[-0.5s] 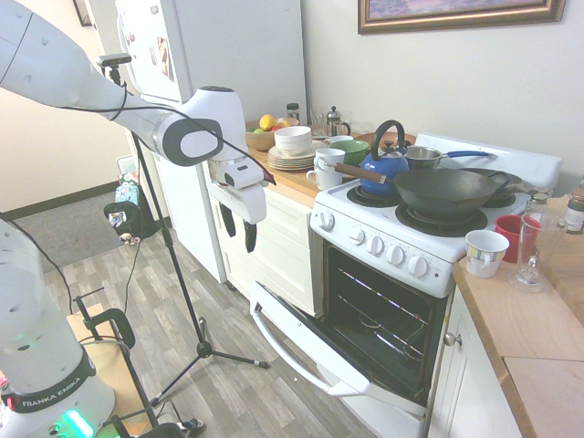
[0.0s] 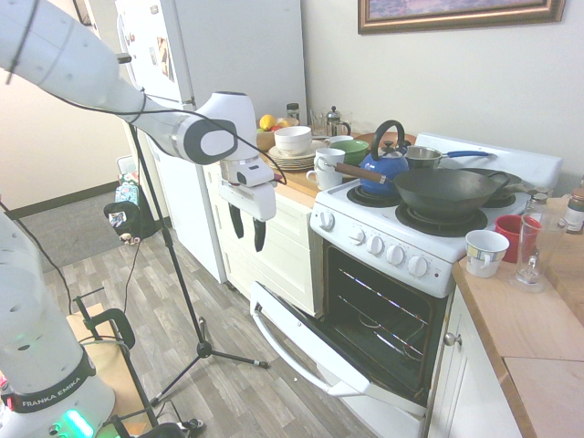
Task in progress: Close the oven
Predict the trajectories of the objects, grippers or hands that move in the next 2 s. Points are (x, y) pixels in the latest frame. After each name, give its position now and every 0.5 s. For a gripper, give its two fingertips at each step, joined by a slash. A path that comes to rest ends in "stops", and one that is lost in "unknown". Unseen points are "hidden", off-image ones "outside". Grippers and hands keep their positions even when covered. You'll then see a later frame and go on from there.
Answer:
gripper: (261, 250)/(244, 238) (275, 300)/(261, 285) (279, 343)/(263, 326) (285, 352)/(269, 334) (302, 329)/(286, 313)

